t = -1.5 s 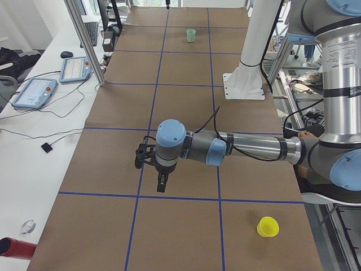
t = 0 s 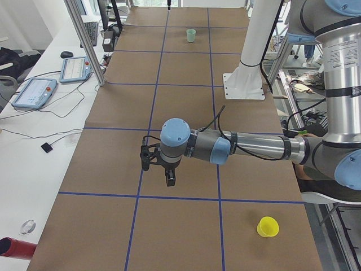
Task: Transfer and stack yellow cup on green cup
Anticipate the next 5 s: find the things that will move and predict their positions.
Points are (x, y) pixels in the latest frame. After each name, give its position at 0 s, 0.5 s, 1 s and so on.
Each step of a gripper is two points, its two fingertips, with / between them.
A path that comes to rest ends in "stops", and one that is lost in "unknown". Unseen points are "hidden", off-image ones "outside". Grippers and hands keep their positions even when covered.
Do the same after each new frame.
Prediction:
robot's left gripper: (169, 182)/(166, 161) (174, 178)/(165, 162) (179, 184)/(165, 172) (194, 205)/(176, 197) (212, 209)/(192, 209) (226, 209)/(207, 215) (238, 208)/(221, 218) (249, 209)/(233, 220) (254, 211)/(239, 222) (258, 216)/(243, 227) (264, 215)/(250, 226)

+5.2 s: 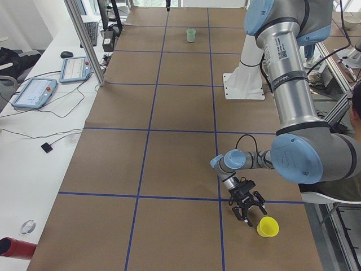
yellow cup: (267, 227) (267, 227) (267, 227) (267, 230) (268, 243) (268, 255) (255, 267) (221, 256) (181, 227) (144, 198) (139, 156)
robot's left gripper: (266, 215)/(252, 226) (270, 217)/(256, 228) (271, 222)/(258, 233) (271, 225)/(260, 235) (275, 231)/(264, 240) (277, 250)/(264, 257) outside outside/(213, 269) (196, 247)/(183, 237) (146, 203)/(138, 193) (120, 155)/(116, 146)

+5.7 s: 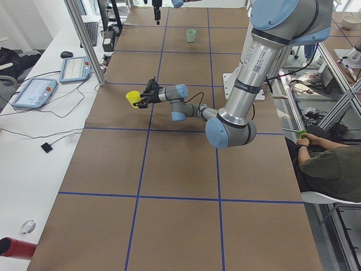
yellow cup: (134, 99) (151, 76) (161, 69) (167, 65) (169, 62) (170, 61) stops
robot's left gripper: (133, 105)/(136, 97) (150, 81)/(155, 76) (159, 73)/(165, 68) (166, 70)/(172, 65) (167, 68)/(173, 64) (168, 66)/(174, 62) stops
robot's right gripper: (157, 27)/(155, 23) (154, 43)/(152, 38) (152, 49)/(151, 45) (157, 53)/(157, 51) (164, 57)/(164, 55) (167, 59)/(167, 57) (169, 60)/(169, 58) (171, 62)/(170, 60) (170, 62)/(169, 60) (171, 59)/(169, 57) (173, 60)/(171, 58)

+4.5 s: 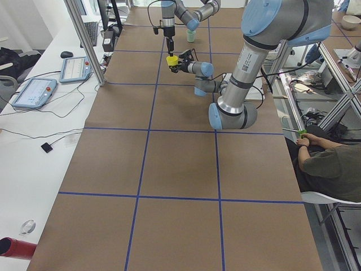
yellow cup: (173, 62) (173, 62) (173, 61) (173, 61) (173, 61) (174, 55) (178, 42) (182, 30) (185, 25) (187, 25) (190, 25)
robot's left gripper: (170, 67)/(176, 63) (170, 67)/(176, 63) (170, 67)/(176, 63) (170, 67)/(176, 62) (170, 67)/(177, 62) (169, 68)/(178, 62) (169, 67)/(177, 61) (161, 71)/(168, 63) (142, 85)/(148, 77) (132, 94)/(137, 85) (131, 96)/(137, 87)
robot's right gripper: (171, 59)/(169, 57) (173, 60)/(171, 58) (173, 61)/(172, 59) (172, 61)/(172, 60) (172, 60)/(172, 60) (170, 56)/(170, 56) (168, 40)/(168, 40) (178, 26)/(178, 26) (185, 20)/(185, 20) (187, 21)/(187, 21) (188, 23)/(188, 23)

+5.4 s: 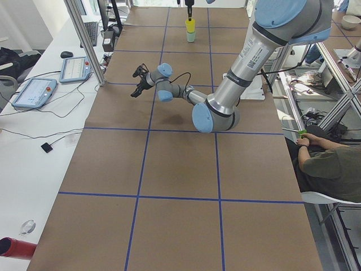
yellow cup: (190, 26) (190, 26) (190, 27) (191, 30) (191, 32) stops
robot's left gripper: (132, 96)/(137, 87) (132, 96)/(138, 87) (132, 96)/(138, 87) (131, 96)/(137, 88) (121, 108)/(126, 99) (105, 123)/(111, 110) (100, 166)/(110, 150) (113, 197)/(120, 177) (124, 192)/(129, 172) (133, 187)/(137, 167) (135, 185)/(140, 165)
robot's right gripper: (189, 24)/(189, 24) (189, 25)/(189, 24) (188, 26)/(188, 25) (187, 28)/(186, 25) (176, 26)/(175, 21) (161, 22)/(161, 18) (153, 17)/(154, 13) (155, 11)/(155, 6) (157, 10)/(158, 5) (158, 10)/(159, 5) (158, 6)/(159, 2)

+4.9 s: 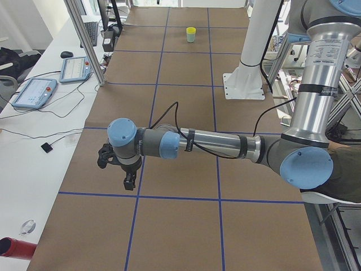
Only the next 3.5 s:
robot's left gripper: (133, 186)/(138, 166) (137, 182)/(143, 162) (139, 185)/(144, 164) (142, 187)/(146, 167) (143, 193)/(147, 172) (146, 195)/(150, 174) (153, 193)/(156, 173) (158, 191)/(160, 171)
robot's right gripper: (157, 8)/(158, 3) (158, 6)/(159, 1) (160, 6)/(161, 2) (162, 7)/(163, 3) (164, 8)/(165, 4) stops

